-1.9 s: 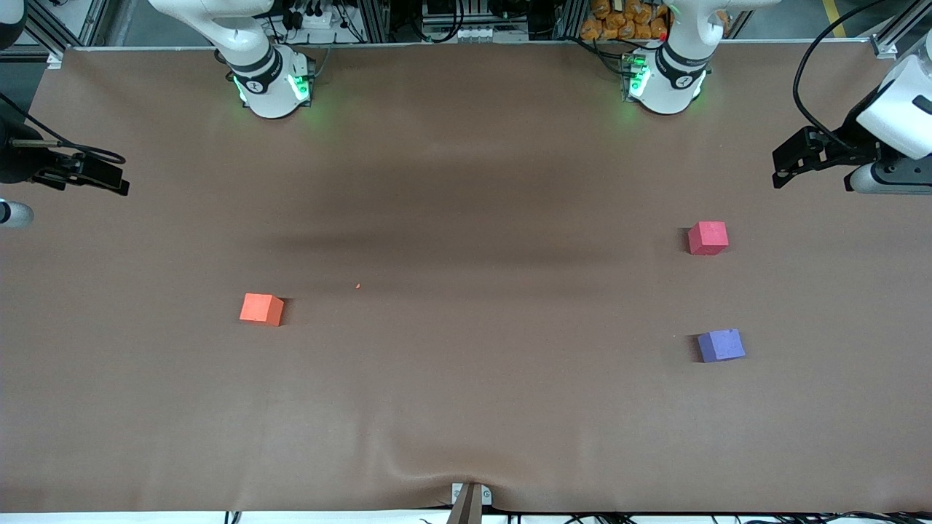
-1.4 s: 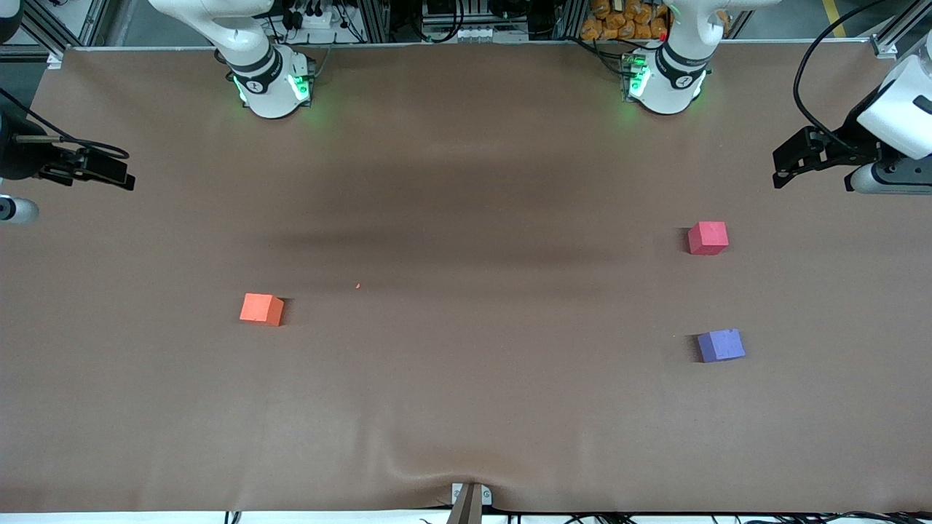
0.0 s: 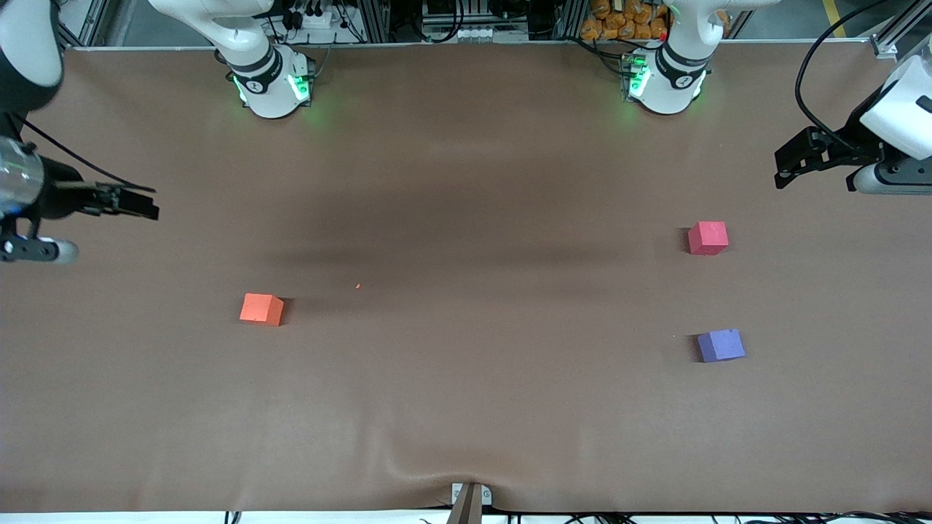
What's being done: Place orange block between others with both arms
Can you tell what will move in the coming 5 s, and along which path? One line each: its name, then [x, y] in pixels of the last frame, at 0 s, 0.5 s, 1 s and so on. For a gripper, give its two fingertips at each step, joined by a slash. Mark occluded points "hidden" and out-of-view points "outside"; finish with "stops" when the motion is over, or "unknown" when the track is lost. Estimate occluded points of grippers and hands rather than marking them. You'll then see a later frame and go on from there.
orange block: [262, 309] [262, 309] [262, 309] [262, 309] [262, 309] [262, 309] [260, 309] [256, 309] [297, 314] [340, 319] [393, 312]
robot's right gripper: [105, 211]/[157, 215] [164, 275]/[210, 277] [209, 309]/[249, 311] [235, 306]/[272, 307] [238, 309]/[274, 307] [231, 309]/[268, 306] [232, 313]/[268, 310] [238, 315]/[268, 312] [249, 317]/[270, 315] [303, 329]/[324, 330] [383, 319]/[404, 320]

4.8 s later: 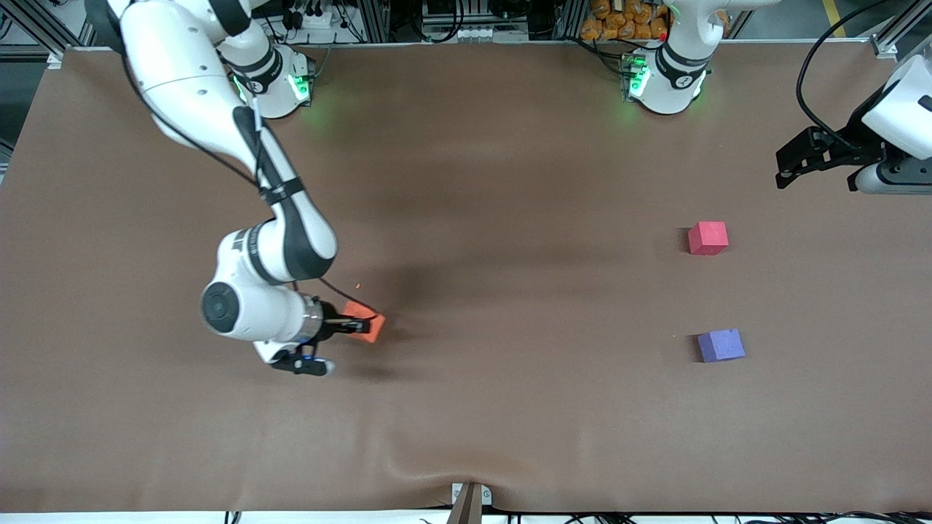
orange block: [364, 322] [433, 299] [468, 290] [481, 290] [486, 294] [492, 287] stops
robot's left gripper: [781, 184]/[846, 185] [781, 184]/[847, 185] [781, 184]/[847, 185] [782, 184]/[848, 186] [777, 207]/[839, 206] [692, 257]/[747, 264] [609, 272]/[655, 283] [577, 282]/[620, 292] [510, 287]/[551, 288] [470, 287]/[509, 287] [468, 286]/[506, 287]
robot's right gripper: [350, 325]/[371, 327] [426, 303]/[448, 302] [449, 291]/[471, 291] [468, 292]/[489, 291] [472, 294]/[493, 294] [479, 287]/[501, 286] [473, 291]/[504, 289] [434, 308]/[472, 310] [273, 293]/[311, 307] [106, 270]/[146, 291] [39, 256]/[90, 273]

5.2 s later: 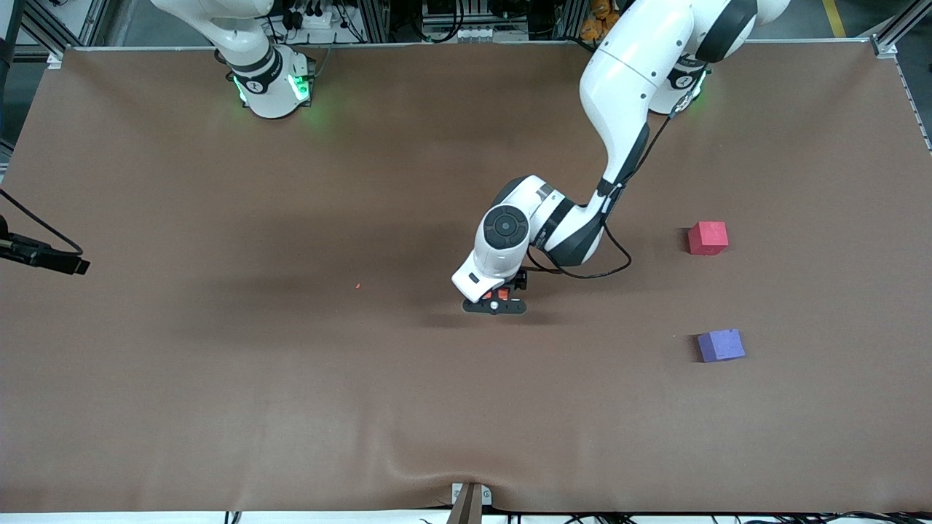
orange block: [494, 288] [495, 288] [497, 288] hidden [653, 294] [703, 283] [707, 282] [708, 289] stops
robot's left gripper: [469, 287]/[507, 288] [475, 288]/[503, 289] [482, 296]/[505, 294] [566, 312]/[590, 305] [645, 295]/[669, 292] [697, 286]/[721, 283] [697, 284]/[720, 281] [701, 293]/[724, 290] [699, 296]/[721, 293] [703, 298]/[725, 294] [703, 302]/[742, 296]
robot's right gripper: [34, 250]/[85, 267] [57, 221]/[112, 233] [67, 206]/[121, 217] [62, 202]/[116, 214] [69, 199]/[124, 210] [108, 193]/[164, 199] [116, 193]/[170, 199] [110, 196]/[163, 203] stops

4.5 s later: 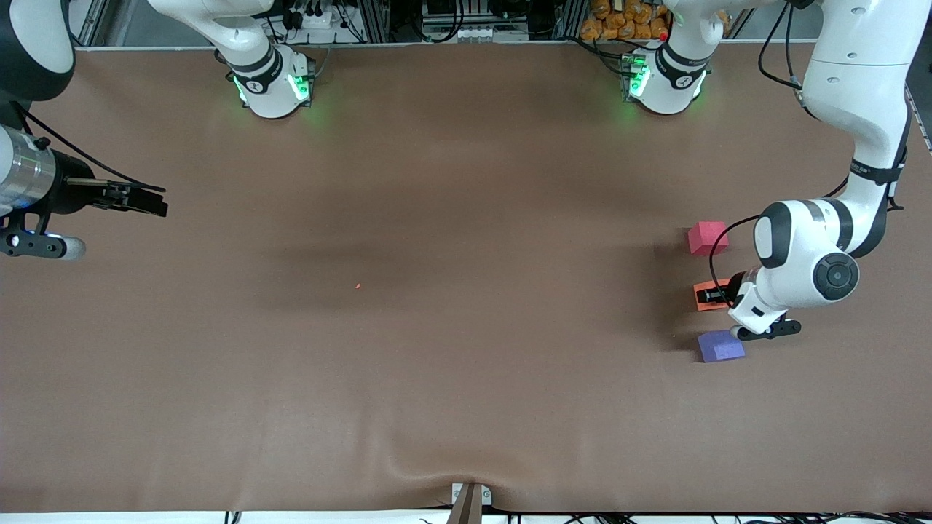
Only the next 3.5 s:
robot's left gripper: [703, 298]/[725, 294] [703, 302]/[741, 296] [747, 275]/[792, 269] [769, 229]/[824, 228] [782, 190]/[843, 193] [783, 190]/[845, 193] [795, 192]/[857, 194] [795, 192]/[858, 195]

